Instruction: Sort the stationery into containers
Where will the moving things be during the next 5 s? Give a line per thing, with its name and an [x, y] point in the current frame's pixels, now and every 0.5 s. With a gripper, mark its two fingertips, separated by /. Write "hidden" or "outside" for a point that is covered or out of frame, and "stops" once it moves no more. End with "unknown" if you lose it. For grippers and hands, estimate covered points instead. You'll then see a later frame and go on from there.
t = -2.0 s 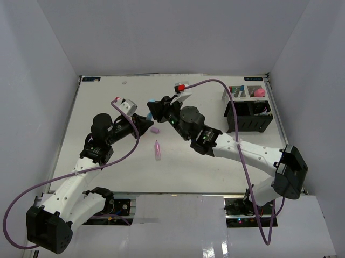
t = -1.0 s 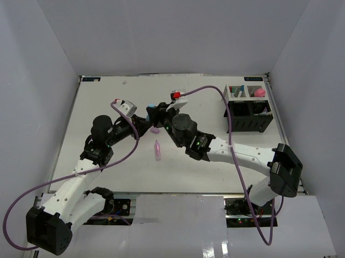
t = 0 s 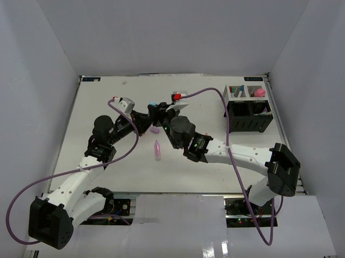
blue highlighter: hidden hidden [147, 125] [146, 128] [146, 130] [145, 130] [146, 130] [147, 133] [152, 130] [156, 126] hidden
blue cap: [153, 106] [151, 110] [150, 113] [149, 118] [149, 120] [148, 120] [149, 118] [148, 118] [152, 115] [156, 112] hidden
robot's left gripper: [153, 116]/[155, 117] [152, 120]/[154, 121] [150, 123]/[152, 125] [149, 128]/[151, 129] [149, 130]/[151, 131] [148, 129]/[150, 130] [150, 128]/[152, 129] [150, 127]/[152, 129] [152, 122]/[156, 126] [153, 116]/[161, 124] [146, 115]/[159, 120]
robot's right gripper: [149, 106]/[153, 105] [147, 111]/[151, 110] [146, 115]/[150, 115] [146, 121]/[150, 120] [145, 123]/[149, 123] [144, 123]/[148, 122] [146, 121]/[150, 120] [145, 119]/[149, 118] [147, 117]/[152, 116] [173, 104]/[177, 103] [235, 92]/[240, 93]

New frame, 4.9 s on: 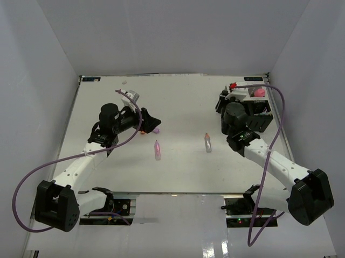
orange highlighter: [208, 143] [208, 143] [208, 143] [208, 143] [208, 143] hidden hidden hidden hidden hidden [173, 123]
robot's left gripper: [149, 115]/[161, 121] [139, 117]/[153, 118] [133, 116]/[147, 115] [132, 116]/[146, 115] [132, 117]/[146, 115] [132, 117]/[146, 115] [132, 117]/[147, 115] [133, 117]/[147, 115] [137, 118]/[150, 116] [158, 120]/[169, 120] [168, 123]/[181, 124]
robot's right gripper: [222, 94]/[227, 94] [248, 93]/[252, 94] [237, 98]/[250, 101] [217, 110]/[231, 111] [207, 141]/[219, 140] [206, 151]/[215, 150] [206, 150]/[213, 149] [205, 149]/[209, 148] [201, 151]/[205, 150] [181, 140]/[184, 139] [172, 134]/[176, 133]

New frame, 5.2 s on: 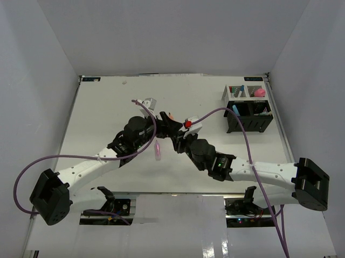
orange highlighter: [173, 123] [173, 122] [174, 122] hidden hidden hidden hidden hidden hidden [141, 115] [158, 120]
robot's left gripper: [172, 123]/[182, 124] [177, 122]/[181, 123] [178, 123]/[180, 123] [155, 113]/[157, 113] [123, 107]/[126, 107] [111, 110]/[114, 109] [109, 110]/[112, 109] [112, 110]/[115, 110] [123, 109]/[126, 109] [156, 119]/[157, 121] [164, 120]/[166, 121]
robot's right gripper: [171, 134]/[175, 132] [172, 132]/[176, 131] [172, 133]/[177, 131] [174, 141]/[191, 135] [150, 133]/[165, 124] [133, 130]/[144, 123] [136, 127]/[146, 123] [139, 127]/[144, 125] [145, 125]/[148, 123] [167, 103]/[171, 102] [169, 90]/[173, 89]

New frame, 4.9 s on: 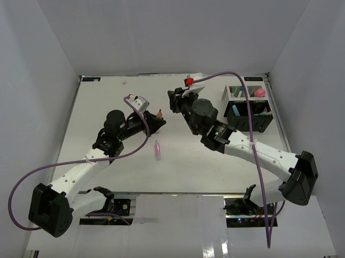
orange highlighter: [158, 120] [157, 119] [157, 119] hidden hidden hidden hidden hidden hidden [150, 132] [148, 133]
orange cap: hidden hidden [161, 97] [157, 100] [157, 102] [158, 105] [158, 110] [157, 112] [156, 117] [154, 120] [152, 121]
robot's left gripper: [164, 119]/[166, 121] [163, 118]/[165, 120] [163, 118]/[165, 120] [163, 118]/[165, 119] [162, 118]/[164, 119] [162, 118]/[164, 120] [162, 121]/[164, 122] [161, 122]/[163, 124] [160, 127]/[161, 129] [157, 130]/[158, 132] [154, 132]/[156, 133]
robot's right gripper: [169, 90]/[174, 89] [161, 94]/[165, 93] [156, 93]/[160, 92] [152, 98]/[156, 97] [153, 100]/[157, 98] [154, 102]/[158, 100] [155, 108]/[159, 106] [153, 111]/[157, 109] [151, 117]/[155, 115] [149, 120]/[153, 118] [147, 122]/[151, 120]

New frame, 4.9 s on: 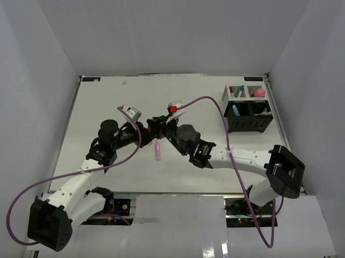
orange highlighter: [148, 133] [149, 135] [150, 136] [152, 137] [155, 137] [163, 136] [189, 124] [215, 112] hidden hidden [237, 115]
orange cap: [152, 121] hidden hidden hidden hidden hidden hidden hidden hidden hidden [238, 109]
robot's left gripper: [155, 131]/[156, 133] [153, 133]/[154, 134] [154, 134]/[156, 135] [156, 135]/[158, 136] [155, 131]/[159, 135] [153, 121]/[162, 131] [154, 113]/[164, 125] [147, 110]/[161, 115] [144, 112]/[158, 115] [143, 113]/[158, 116] [140, 114]/[155, 115]
robot's right gripper: [148, 121]/[151, 120] [145, 123]/[148, 121] [147, 124]/[151, 122] [150, 125]/[154, 124] [153, 126]/[157, 124] [158, 125]/[162, 123] [178, 116]/[182, 115] [226, 96]/[230, 96] [249, 90]/[254, 91] [234, 101]/[249, 102] [195, 119]/[210, 116]

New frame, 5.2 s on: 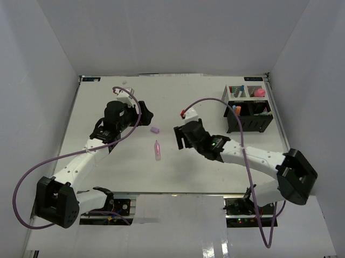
pink-purple highlighter: [157, 150] hidden hidden hidden hidden hidden hidden [166, 121] [165, 114] stops
robot's left gripper: [137, 113]/[152, 114] [127, 112]/[143, 110] [126, 112]/[141, 110] [127, 112]/[142, 110] [128, 113]/[143, 110] [128, 114]/[143, 111] [137, 113]/[150, 111] [155, 115]/[167, 117] [164, 113]/[174, 114] [171, 114]/[174, 114] [171, 115]/[173, 115]
robot's right gripper: [179, 138]/[192, 133] [156, 159]/[168, 153] [155, 161]/[165, 157] [156, 159]/[163, 156] [156, 158]/[163, 155] [158, 155]/[162, 154] [169, 150]/[173, 149] [165, 129]/[169, 127] [165, 124]/[169, 123] [166, 123]/[170, 122] [165, 129]/[176, 125]

